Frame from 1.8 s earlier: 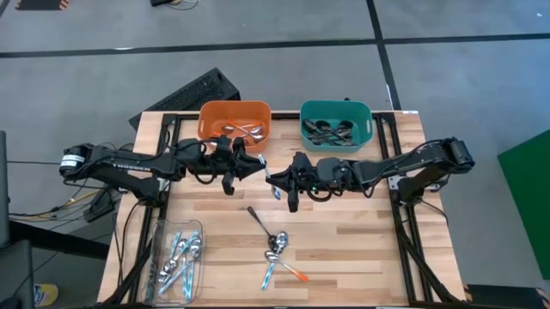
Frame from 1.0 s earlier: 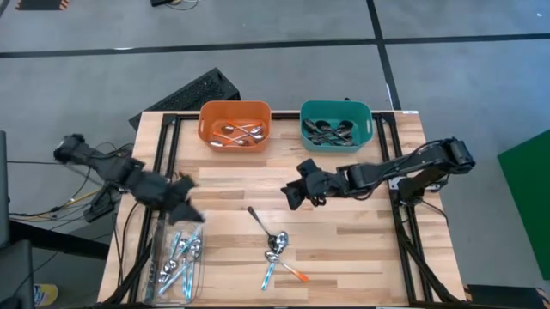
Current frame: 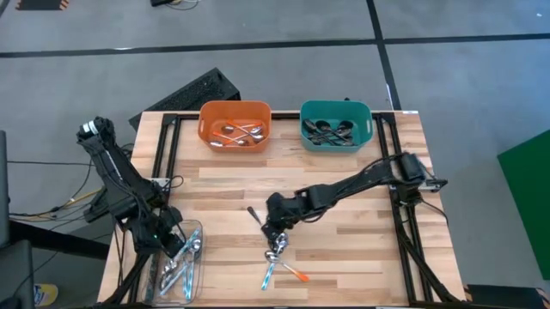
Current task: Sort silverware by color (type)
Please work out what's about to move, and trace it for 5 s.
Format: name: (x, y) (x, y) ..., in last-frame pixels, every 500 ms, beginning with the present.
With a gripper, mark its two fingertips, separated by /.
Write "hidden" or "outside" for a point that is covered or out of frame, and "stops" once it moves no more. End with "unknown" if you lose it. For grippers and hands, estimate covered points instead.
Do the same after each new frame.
black spoon: (263, 228) (264, 232) (268, 235) (279, 220) (303, 176) (326, 141) (335, 132) stops
blue-handled spoon: (275, 260) (277, 262) (282, 266) (287, 270) stops
robot's left gripper: (175, 245)/(179, 249) (185, 233)/(189, 241) (190, 223)/(193, 231) (201, 223)/(201, 232) (210, 208)/(212, 217) (216, 187)/(220, 195) (215, 171)/(222, 177) (212, 156)/(220, 160) (213, 152)/(221, 157) (222, 169)/(227, 176) (223, 181)/(227, 191)
robot's right gripper: (269, 230)/(274, 226) (264, 237)/(271, 230) (274, 243)/(277, 240) (276, 230)/(276, 229) (315, 185)/(316, 184) (336, 135)/(337, 134) (339, 128)/(339, 127) (337, 126)/(338, 122) (331, 130)/(335, 124) (311, 174)/(313, 169) (303, 239)/(303, 233)

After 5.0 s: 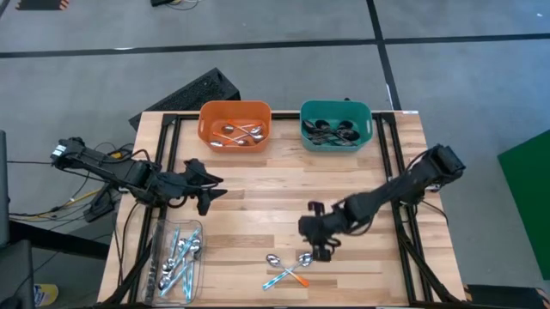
blue-handled spoon: (288, 270) (288, 270) (288, 270) (291, 269) (298, 258) (307, 221) (302, 189) (289, 173) (276, 168) (258, 162) (226, 168)
orange-handled spoon: (288, 270) (288, 270) (288, 270) (289, 270) (291, 266) (268, 231) (249, 204) stops
robot's left gripper: (223, 181)/(227, 191) (220, 190)/(224, 198) (220, 190)/(223, 198) (221, 192)/(225, 200) (226, 190)/(230, 199) (235, 185)/(238, 194) (241, 177)/(244, 187) (264, 167)/(264, 178) (276, 153)/(276, 163) (273, 159)/(273, 160) (237, 164)/(237, 165)
robot's right gripper: (303, 239)/(303, 233) (299, 266)/(297, 252) (302, 268)/(298, 254) (304, 270)/(299, 257) (309, 257)/(308, 253) (315, 223)/(315, 222) (310, 199)/(310, 199) (295, 180)/(296, 179) (276, 182)/(276, 181) (269, 181)/(269, 179) (267, 170)/(271, 161)

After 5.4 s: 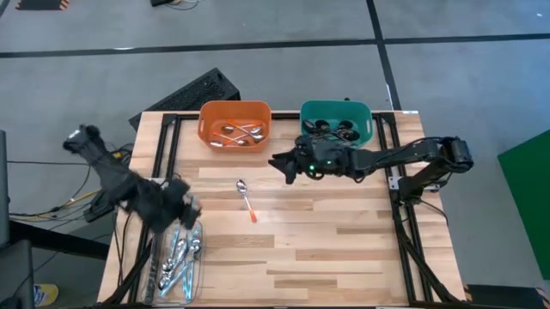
blue-handled spoon: (194, 208) (186, 255) (195, 260) stops
orange-handled spoon: (247, 201) (247, 201) (247, 201) (247, 201) (247, 201) (247, 201) (247, 201) (248, 200) (237, 152) (240, 128) (241, 122)
robot's left gripper: (201, 210)/(201, 211) (184, 241)/(186, 242) (188, 233)/(194, 237) (198, 211)/(203, 215) (197, 213)/(201, 218) (200, 208)/(204, 212) (201, 205)/(205, 209) (201, 204)/(206, 208) (204, 197)/(209, 201) (206, 188)/(212, 190) (220, 174)/(226, 175)
robot's right gripper: (267, 162)/(272, 157) (273, 169)/(278, 165) (278, 180)/(283, 176) (257, 197)/(263, 192) (239, 185)/(246, 180) (240, 186)/(244, 179) (239, 191)/(243, 184) (241, 197)/(241, 197) (224, 155)/(224, 155) (232, 104)/(233, 102) (242, 109)/(246, 98)

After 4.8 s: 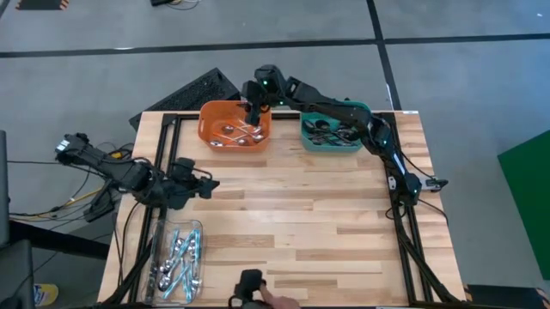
orange-handled spoon: (243, 118) (237, 128) stops
robot's left gripper: (213, 181)/(219, 182) (237, 158)/(242, 161) (243, 135)/(246, 142) (228, 135)/(228, 139) (233, 152)/(233, 152) (207, 159)/(207, 159) (194, 161)/(194, 161) (200, 164)/(200, 164) (200, 165)/(200, 165) (203, 165)/(203, 166) (209, 170)/(209, 170)
robot's right gripper: (237, 105)/(239, 95) (244, 114)/(244, 108) (271, 110)/(269, 103) (261, 144)/(260, 138) (297, 162)/(297, 158) (319, 183)/(319, 181) (334, 177)/(334, 176) (339, 168)/(339, 168) (338, 163)/(338, 163) (351, 170)/(351, 170) (345, 177)/(345, 177)

